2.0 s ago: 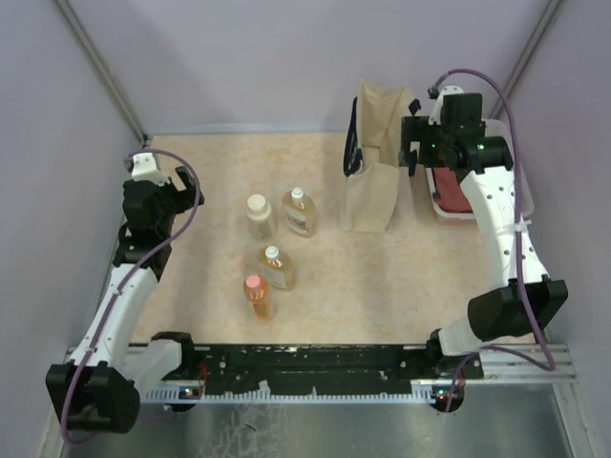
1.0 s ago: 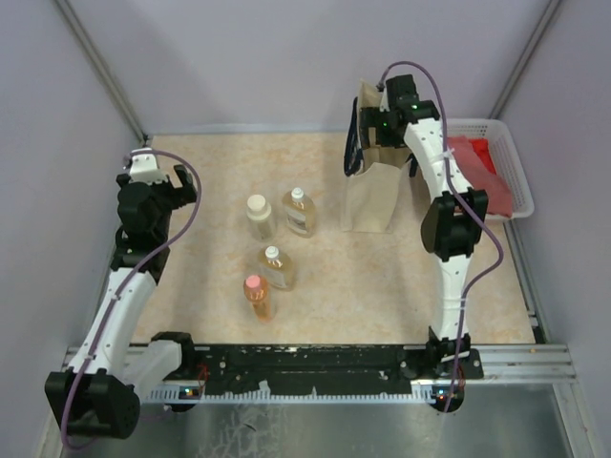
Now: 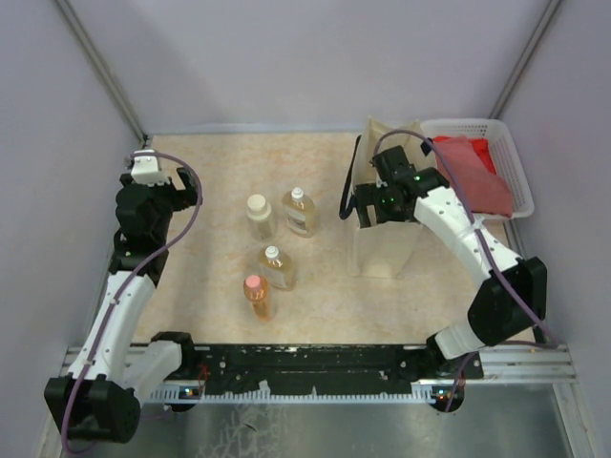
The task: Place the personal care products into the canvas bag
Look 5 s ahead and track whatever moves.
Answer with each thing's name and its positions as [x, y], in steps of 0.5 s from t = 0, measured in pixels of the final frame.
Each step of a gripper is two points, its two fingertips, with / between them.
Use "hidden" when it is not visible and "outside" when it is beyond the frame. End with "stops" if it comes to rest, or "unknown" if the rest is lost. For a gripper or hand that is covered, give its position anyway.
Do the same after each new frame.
beige canvas bag: [387, 195] [389, 215] stops
amber bottle with white cap: [299, 213] [299, 213] [299, 213] [299, 213] [299, 213] [299, 213] [299, 212] [306, 192] hidden hidden hidden
robot's left gripper: [160, 180]/[196, 176] [175, 178]/[209, 178] [220, 160]/[246, 171] [214, 171]/[243, 177] [203, 184]/[234, 187] [202, 186]/[233, 188] [204, 185]/[235, 186] [228, 173]/[256, 182] [268, 167]/[291, 184] [334, 173]/[355, 194] [351, 179]/[365, 192]
robot's right gripper: [366, 227]/[401, 221] [365, 250]/[401, 244] [369, 180]/[411, 172] [322, 176]/[354, 155] [295, 206]/[319, 182] [290, 217]/[309, 197] [291, 216]/[302, 204] [298, 190]/[312, 179] [338, 116]/[359, 107] [393, 108]/[419, 102] [394, 132]/[418, 126]

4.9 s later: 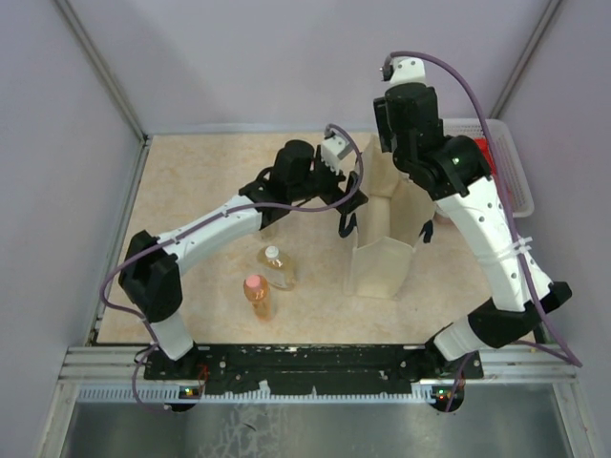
beige canvas bag: [389, 215] [386, 214] [369, 212] [351, 210] [343, 209] stops
amber bottle with white cap: hidden [399, 175] [393, 182] [371, 187] [355, 189] [349, 192] [346, 193] stops
robot's left gripper: [347, 180]/[367, 199] [355, 178]/[357, 180] [341, 176]/[341, 176] [317, 170]/[317, 171] [313, 172]/[313, 172] [308, 175]/[308, 176] [303, 176]/[303, 176] [301, 176]/[302, 176] [299, 175]/[300, 176] [286, 169]/[297, 173] [232, 175]/[265, 178]
robot's right gripper: [396, 127]/[421, 122] [388, 137]/[412, 131] [381, 155]/[403, 150] [361, 168]/[380, 162] [340, 174]/[355, 164] [337, 180]/[350, 169] [333, 180]/[346, 170] [330, 169]/[356, 150] [356, 135]/[395, 123] [375, 181]/[396, 177] [385, 186]/[386, 185]

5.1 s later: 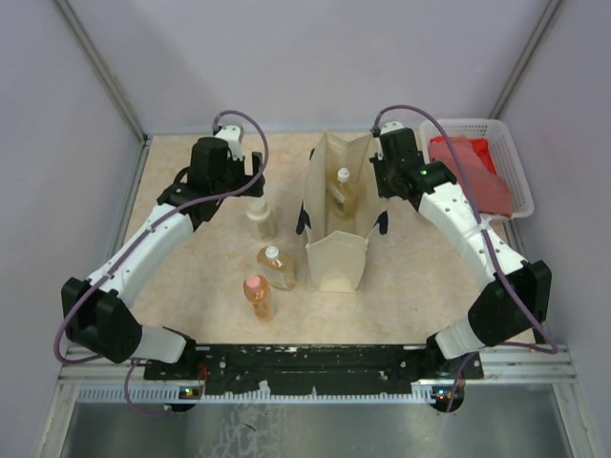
cream bottle with wide cap: [261, 217] [261, 217] [261, 217] [254, 204] [259, 174] [281, 165] [315, 169] [341, 189] [346, 196] hidden hidden
robot's left gripper: [231, 177]/[263, 180] [239, 203]/[269, 207] [249, 217]/[272, 221] [246, 214]/[269, 218] [239, 159]/[263, 169] [273, 157]/[290, 174] [307, 157]/[320, 175] [340, 182]/[350, 200] [339, 188]/[352, 204] [342, 194]/[356, 211] [340, 188]/[358, 210]

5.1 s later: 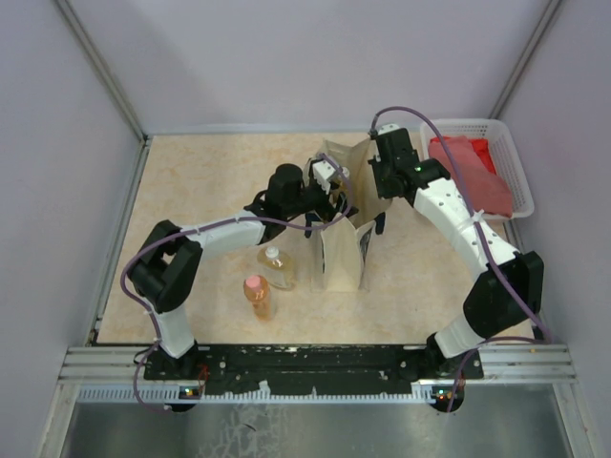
amber bottle with white cap: [277, 268] [277, 268] [277, 268] [277, 268] [277, 268] [277, 268] [277, 268] [278, 268] [272, 255] [273, 248] [272, 249]
robot's left gripper: [340, 188]/[358, 210] [316, 141]/[342, 166] [260, 182]/[292, 200] [242, 239]/[276, 245] [248, 255]/[282, 244] [250, 265]/[282, 248] [259, 264]/[286, 248] [264, 259]/[282, 248] [253, 241]/[270, 230] [248, 240]/[276, 224] [249, 243]/[278, 227]

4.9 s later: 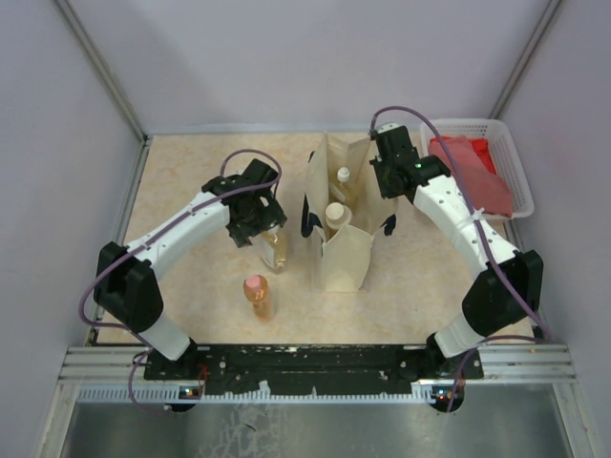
amber bottle with white cap: [273, 249] [268, 250] [268, 250] [270, 251] [271, 248] [272, 208] [278, 147] [314, 173] [337, 189] [339, 212] [345, 218]
robot's left gripper: [251, 243]/[279, 226] [240, 243]/[270, 226] [247, 245]/[277, 228] [257, 243]/[276, 232] [261, 239]/[279, 234] [267, 202]/[285, 203] [261, 131]/[280, 140] [312, 148]/[325, 159] [344, 162]/[351, 175] [349, 195]/[356, 207] [355, 198]/[363, 211]

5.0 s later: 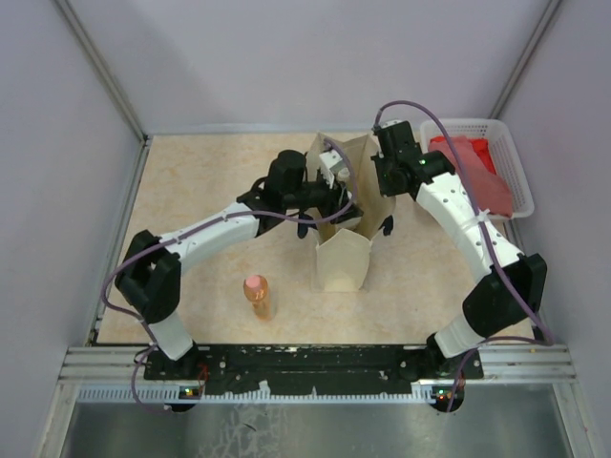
amber bottle with white cap: [346, 219] [344, 234] [344, 241] [344, 249] stops
orange bottle with pink cap: [259, 297] [259, 297] [259, 297] [259, 297] [259, 297] [258, 300] [261, 299] [260, 291] [263, 253] [286, 201] [310, 162]
robot's left gripper: [355, 200]/[363, 212] [353, 211]/[362, 223] [346, 185]/[363, 208] [297, 161]/[324, 185] [238, 260]/[271, 258] [233, 299]/[266, 293] [250, 294]/[276, 290] [251, 293]/[271, 291] [249, 245]/[270, 246] [271, 154]/[293, 160] [309, 134]/[329, 144]

